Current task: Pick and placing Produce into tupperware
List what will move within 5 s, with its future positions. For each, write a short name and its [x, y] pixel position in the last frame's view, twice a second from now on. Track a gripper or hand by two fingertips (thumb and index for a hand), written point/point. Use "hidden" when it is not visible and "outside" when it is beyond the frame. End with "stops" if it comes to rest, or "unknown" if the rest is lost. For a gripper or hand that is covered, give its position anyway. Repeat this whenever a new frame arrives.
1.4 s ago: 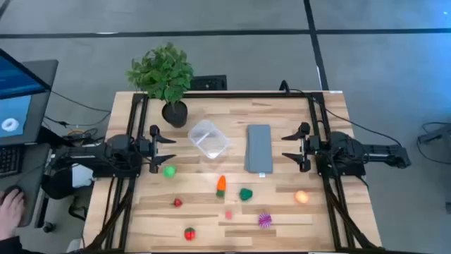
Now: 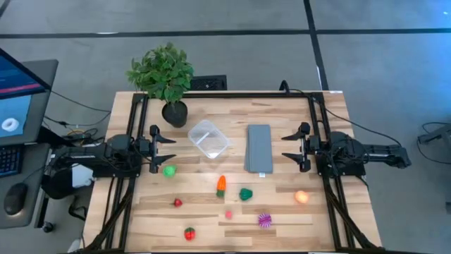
robot's left gripper: [177, 142]/[177, 154] [177, 142]/[177, 154] [177, 142]/[177, 154] [177, 143]/[177, 154] [177, 140]/[177, 151] [176, 139]/[177, 150] [177, 150]/[175, 161] [165, 147]/[162, 161] [182, 168]/[175, 180] [188, 163]/[186, 175] [166, 154]/[170, 165]
robot's right gripper: [282, 154]/[282, 138] [282, 154]/[282, 138] [282, 154]/[282, 138] [282, 154]/[282, 138] [282, 153]/[281, 139] [281, 145]/[283, 131] [281, 148]/[282, 134] [283, 145]/[284, 130] [279, 153]/[278, 139] [272, 156]/[271, 141] [268, 161]/[266, 146]

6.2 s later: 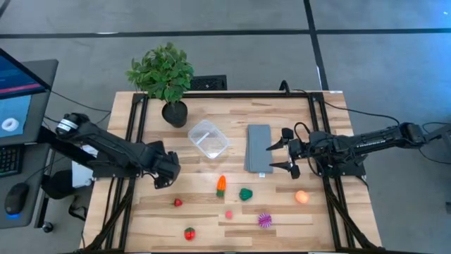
robot's left gripper: [164, 158]/[166, 175] [166, 157]/[170, 173] [166, 160]/[170, 175] [163, 163]/[171, 176] [163, 165]/[173, 176] [163, 165]/[173, 177] [164, 166]/[173, 179] [165, 166]/[174, 178] stops

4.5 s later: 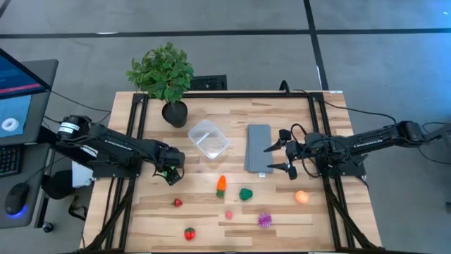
light green toy vegetable: [169, 171] [169, 171] [169, 171] [170, 169] hidden hidden hidden [204, 129] [208, 131] stops
robot's left gripper: [167, 167]/[173, 177] [167, 167]/[173, 176] [167, 167]/[173, 176] [168, 168]/[172, 175] [173, 167]/[177, 175] [188, 152]/[191, 162] [199, 134]/[202, 144] [204, 126]/[208, 135] [208, 128]/[210, 136] stops

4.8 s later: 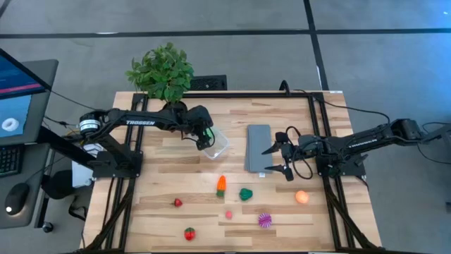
robot's left gripper: [207, 126]/[210, 138] [206, 137]/[207, 150] [196, 145]/[198, 160] [186, 158]/[189, 173] [181, 180]/[183, 195] [181, 191]/[182, 206] stops

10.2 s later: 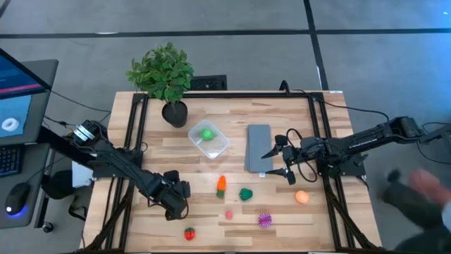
hand on the right: [420, 171]/[411, 177] [421, 181]/[416, 188] [356, 79]/[354, 87] [354, 46]/[352, 54] [367, 30]/[365, 37] [380, 14]/[377, 20] outside outside outside outside outside

